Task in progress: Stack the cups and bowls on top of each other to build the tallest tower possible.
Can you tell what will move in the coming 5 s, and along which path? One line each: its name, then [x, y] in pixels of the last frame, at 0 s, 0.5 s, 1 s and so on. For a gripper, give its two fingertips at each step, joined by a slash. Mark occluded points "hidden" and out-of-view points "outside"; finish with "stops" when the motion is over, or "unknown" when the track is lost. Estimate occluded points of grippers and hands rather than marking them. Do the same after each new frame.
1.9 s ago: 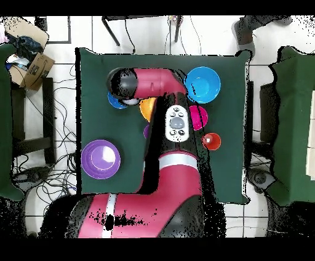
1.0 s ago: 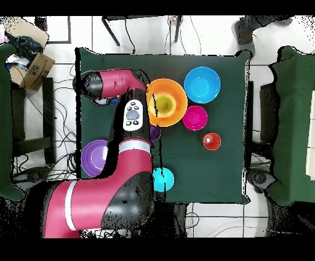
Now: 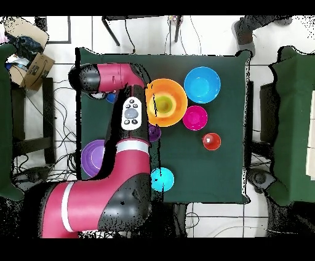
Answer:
small dark blue bowl: [117, 92] [115, 91] [115, 91] [115, 91] [115, 91] [114, 92] [113, 93] [111, 93] [109, 94] stops
gripper: [108, 84]/[117, 86] [102, 79]/[112, 82] [101, 75]/[111, 78] [108, 84]/[117, 86] [110, 90]/[119, 93] [105, 91]/[114, 94] [103, 90]/[112, 94] [102, 91]/[110, 94] [100, 91]/[109, 94] [97, 90]/[106, 93] [95, 87]/[104, 90]

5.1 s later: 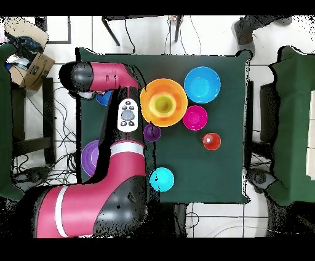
small dark blue bowl: [107, 94] [107, 94] [107, 94] [108, 94] hidden hidden hidden hidden [177, 83] [183, 89] [176, 88]
gripper: [94, 86]/[104, 89] [94, 84]/[103, 88] [94, 85]/[104, 88] [99, 89]/[108, 92] [109, 90]/[109, 90] [110, 83]/[110, 83] [110, 71]/[110, 71] [134, 64]/[134, 64] [172, 73]/[172, 73] [176, 80]/[176, 80] [167, 78]/[167, 78]

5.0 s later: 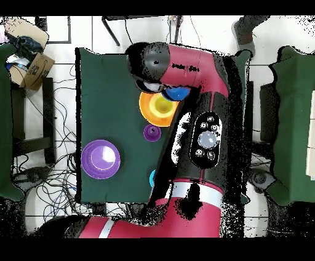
small dark blue bowl: [176, 88] [175, 88] [174, 89] [172, 88] [170, 89] [169, 91] [169, 95] [170, 97] [170, 99] [172, 102] [174, 105]
gripper: [167, 78]/[167, 78] [165, 79]/[165, 79] [166, 80]/[166, 80] [165, 79]/[165, 79] [161, 80]/[161, 80] [160, 84]/[160, 84] [159, 89]/[159, 89] [160, 92]/[160, 92] [160, 93]/[160, 93] [162, 98]/[162, 98] [164, 100]/[164, 100]

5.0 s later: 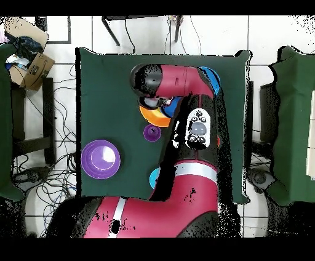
small dark blue bowl: [174, 105] [173, 104] [172, 104] [171, 104] [170, 104] [169, 103] [167, 103] stops
gripper: [164, 100]/[164, 100] [162, 99]/[162, 99] [161, 99]/[161, 99] [160, 99]/[160, 99] [159, 99]/[159, 99] [158, 98]/[158, 98] [157, 98]/[157, 98] [152, 97]/[161, 100] [151, 96]/[161, 99] [151, 93]/[161, 96] [152, 91]/[163, 94]

